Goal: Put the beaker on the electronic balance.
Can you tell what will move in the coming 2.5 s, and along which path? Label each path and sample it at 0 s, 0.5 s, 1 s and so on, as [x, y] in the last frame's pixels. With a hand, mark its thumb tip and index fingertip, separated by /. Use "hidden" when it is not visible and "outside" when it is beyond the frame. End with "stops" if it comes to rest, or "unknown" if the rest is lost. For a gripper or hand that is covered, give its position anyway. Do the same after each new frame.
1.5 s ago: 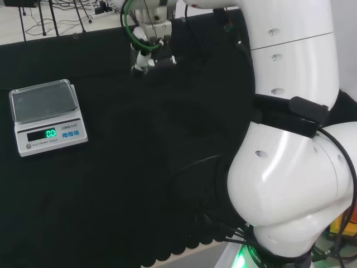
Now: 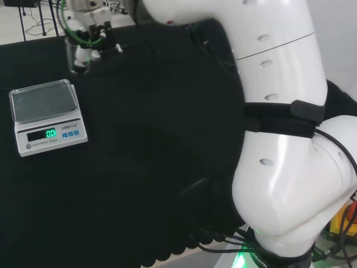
clear glass beaker: [79, 56] [57, 76] [48, 88] [42, 90] [37, 89] [33, 88]
white robot hand: [79, 70]/[79, 55] [59, 89]/[59, 73] [51, 101]/[50, 84] [45, 102]/[45, 85] [39, 100]/[40, 83] [36, 99]/[37, 83]

